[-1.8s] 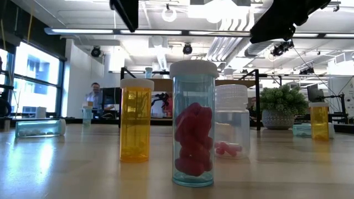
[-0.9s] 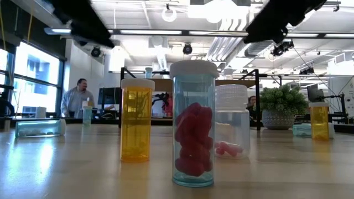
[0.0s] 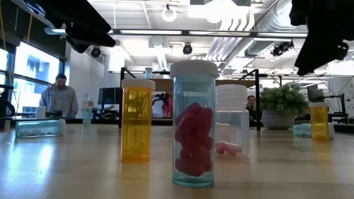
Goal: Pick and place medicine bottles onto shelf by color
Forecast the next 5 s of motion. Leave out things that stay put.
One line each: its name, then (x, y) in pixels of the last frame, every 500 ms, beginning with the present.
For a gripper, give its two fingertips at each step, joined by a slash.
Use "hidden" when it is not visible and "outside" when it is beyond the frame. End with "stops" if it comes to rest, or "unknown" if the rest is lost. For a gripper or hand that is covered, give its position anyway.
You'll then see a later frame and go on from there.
orange pill bottle with white cap: (319, 121) (319, 121) (319, 121) (319, 121) (319, 121) (300, 109) (241, 65) (206, 36) (203, 33) (204, 47) hidden
robot's right gripper: (297, 67)/(299, 75) (304, 83)/(308, 88) (311, 102)/(315, 104) (317, 114)/(322, 114) (317, 115)/(320, 115) (304, 107)/(306, 109) (242, 60)/(244, 64) (197, 24)/(201, 27) (204, 27)/(208, 29) (205, 43)/(209, 45) (204, 61)/(207, 62)

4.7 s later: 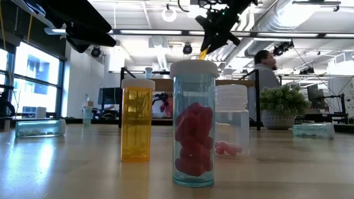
robot's left gripper: (115, 44)/(111, 31) (115, 44)/(111, 31) (115, 44)/(110, 32) (115, 44)/(110, 32) (115, 44)/(110, 32) (112, 48)/(108, 36) (110, 50)/(105, 39) (89, 47)/(77, 31) (41, 38)/(11, 14) (32, 31)/outside (81, 44)/(71, 34)
robot's right gripper: (203, 52)/(207, 54) (202, 67)/(205, 68) (201, 72)/(204, 73) (201, 73)/(205, 73) (201, 73)/(206, 73) (209, 61)/(213, 62) (214, 44)/(216, 47) (235, 58)/(233, 60) (260, 61)/(256, 64) (263, 37)/(261, 38) (249, 24)/(249, 25)

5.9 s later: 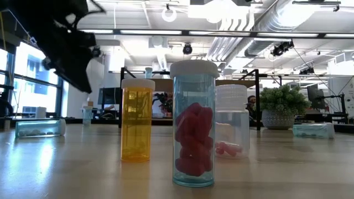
blue pill bottle with white cap: (87, 116) (87, 116) (87, 116) (87, 116) (87, 116) (86, 116) (85, 116) (85, 114) (88, 100) (93, 82) (109, 63)
robot's left gripper: (85, 91)/(90, 92) (74, 92)/(84, 94) (77, 96)/(87, 98) (81, 100)/(91, 102) (81, 102)/(91, 103) (80, 112)/(91, 114) (82, 113)/(88, 114) (83, 111)/(88, 112) (87, 97)/(92, 97) (91, 81)/(97, 80) (105, 57)/(109, 55)

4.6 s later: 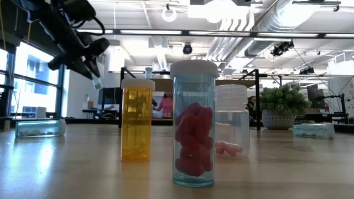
blue pill bottle with white cap: (96, 80) (112, 59) (132, 41) (159, 46) (169, 63) (171, 70) hidden hidden hidden hidden hidden
robot's left gripper: (94, 78)/(99, 77) (107, 51)/(112, 48) (130, 39)/(134, 36) (158, 45)/(162, 42) (168, 61)/(172, 60) (170, 72)/(174, 71) (169, 73)/(173, 73) (169, 73)/(174, 73) (169, 73)/(176, 72) (169, 67)/(176, 66) (165, 44)/(172, 39)

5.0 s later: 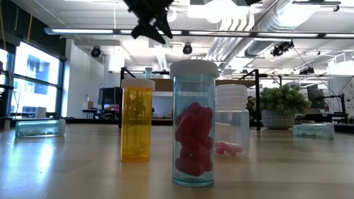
clear bottle with pink pills: (231, 122) (231, 122) (231, 122) (231, 122) (231, 122) (231, 122) (231, 122) (230, 122) (224, 67) (221, 10) (231, 5)
robot's left gripper: (165, 44)/(172, 39) (140, 45)/(144, 41) (126, 53)/(128, 46) (124, 46)/(122, 35) (123, 33)/(119, 19) stops
robot's right gripper: outside/(247, 3) (249, 3)/(249, 7) (261, 9)/(258, 15) outside/(255, 11) (257, 0)/(240, 19) (246, 45)/(225, 58) (233, 96)/(215, 97) (228, 102)/(215, 103) (224, 70)/(217, 71) outside outside

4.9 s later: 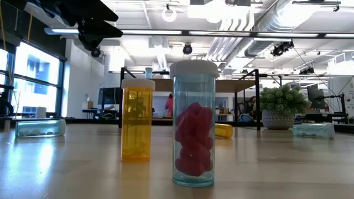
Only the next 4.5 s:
clear bottle with pink pills: (231, 1) (233, 25) (234, 50) (233, 66) (232, 71) stops
robot's left gripper: (122, 34)/(118, 21) (122, 34)/(118, 21) (122, 34)/(118, 21) (122, 34)/(118, 21) (122, 34)/(118, 21) (122, 34)/(118, 21) (122, 34)/(118, 21) (122, 34)/(118, 21) (122, 34)/(118, 21) (119, 40)/(114, 28)
robot's right gripper: outside (231, 19)/(236, 19) (231, 47)/(236, 47) (228, 63)/(233, 63) (229, 66)/(234, 67) (228, 67)/(233, 68) (228, 67)/(235, 68) (227, 66)/(234, 67) (225, 56)/(231, 58) (236, 38)/(240, 41)

